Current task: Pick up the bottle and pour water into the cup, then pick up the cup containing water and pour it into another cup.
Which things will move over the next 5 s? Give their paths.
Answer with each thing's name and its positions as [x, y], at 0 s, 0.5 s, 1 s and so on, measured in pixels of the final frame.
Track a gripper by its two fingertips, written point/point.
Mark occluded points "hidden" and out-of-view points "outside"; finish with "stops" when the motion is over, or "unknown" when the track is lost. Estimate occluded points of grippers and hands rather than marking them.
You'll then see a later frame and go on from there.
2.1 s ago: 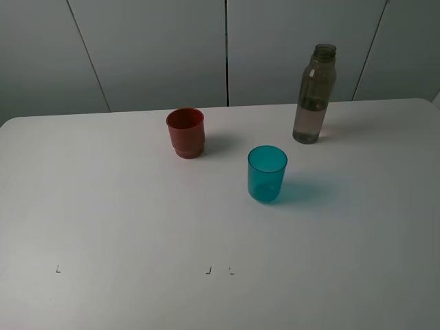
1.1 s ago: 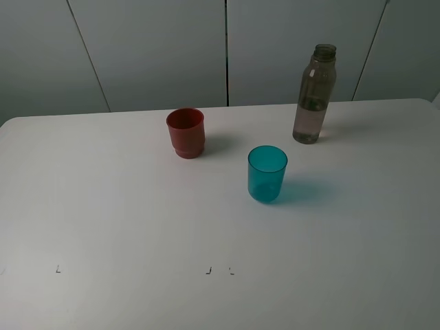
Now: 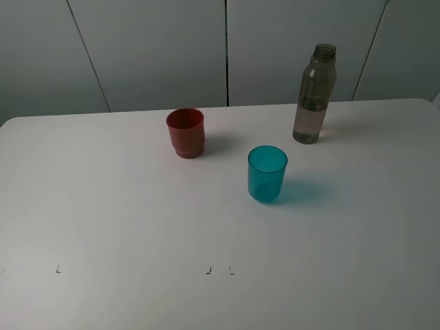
black robot gripper: outside outside outside outside [409, 91]/[439, 79] [382, 99]/[421, 88] [336, 115]/[380, 101] [308, 124]/[351, 109] [305, 124]/[344, 111] [302, 121]/[339, 109] [299, 115]/[335, 104]

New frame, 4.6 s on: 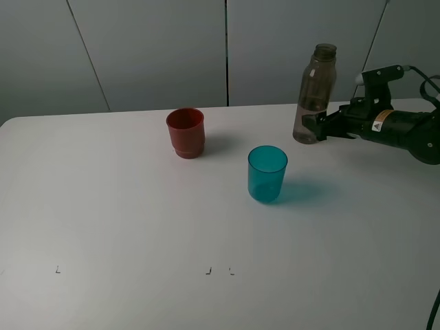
smoky transparent bottle: [314, 96] [314, 96] [314, 96] [314, 96] [314, 96] [314, 95] [314, 95] [311, 92] [305, 88] [305, 88] [310, 94]
black robot gripper: [302, 120]/[339, 109] [298, 115]/[334, 104] [294, 110]/[329, 101] [290, 106]/[324, 96] [282, 104]/[317, 95] [289, 103]/[313, 96] [289, 103]/[313, 96] [287, 105]/[310, 93] [283, 104]/[304, 85] [285, 107]/[303, 82] [290, 112]/[306, 86]

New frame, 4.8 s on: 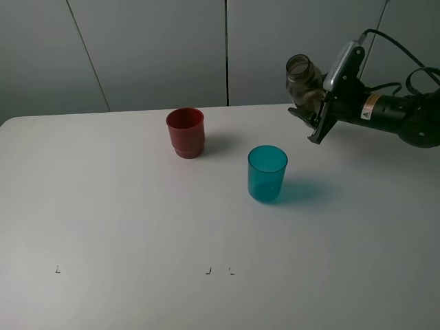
smoky transparent bottle: [309, 91] [310, 97] [310, 103] [311, 109] [307, 114] [304, 118] [302, 117] [301, 115] [301, 112] [300, 114] [297, 115]
black robot gripper: [289, 110]/[307, 84] [291, 115]/[305, 87] [293, 119]/[304, 91] [295, 124]/[303, 94] [293, 128]/[298, 98] [291, 131]/[293, 101] [290, 129]/[291, 99] [290, 127]/[290, 96] [291, 123]/[290, 92] [291, 124]/[289, 92] [290, 123]/[285, 93]

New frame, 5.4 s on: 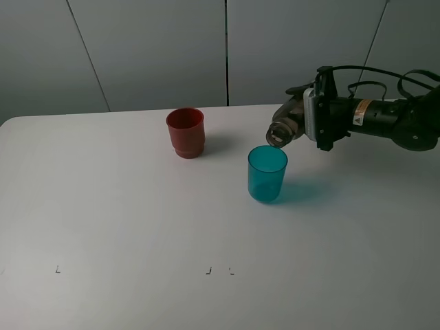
smoky transparent bottle: [298, 113] [298, 112] [298, 111] [298, 110] [299, 105] [299, 102] [299, 102] [299, 101] [298, 101] stops
black robot gripper: [291, 122]/[286, 91] [292, 120]/[287, 90] [292, 120]/[287, 90] [293, 119]/[287, 89] [294, 114]/[288, 84] [294, 110]/[288, 80] [295, 110]/[288, 80] [295, 110]/[288, 80] [294, 110]/[287, 79] [293, 110]/[287, 79] [287, 113]/[285, 81]

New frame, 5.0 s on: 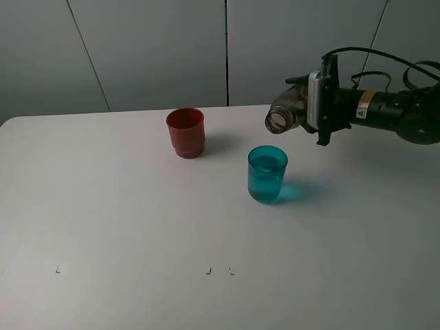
smoky transparent bottle: [296, 105] [314, 83] [334, 68] [347, 72] [346, 75] [341, 78] [339, 84] [338, 86] stops
black robot gripper: [287, 113]/[285, 81] [295, 96]/[309, 74] [306, 84]/[333, 71] [319, 85]/[347, 77] [319, 87]/[346, 80] [315, 90]/[342, 83] [313, 95]/[340, 88] [308, 97]/[340, 89] [304, 100]/[341, 90] [307, 97]/[344, 89] [311, 101]/[349, 93]

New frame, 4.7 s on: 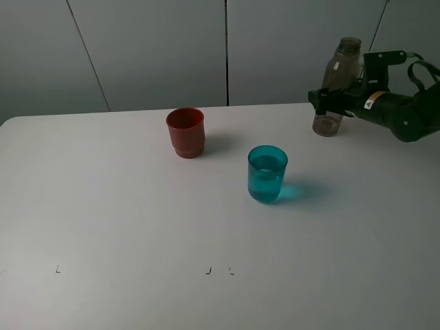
black robot gripper: [308, 96]/[345, 89] [313, 104]/[351, 96] [322, 117]/[367, 106] [326, 152]/[372, 132] [309, 172]/[348, 147] [292, 191]/[324, 162] [276, 205]/[301, 172] [271, 197]/[295, 163] [261, 198]/[285, 162] [255, 196]/[278, 159] [250, 192]/[273, 155]

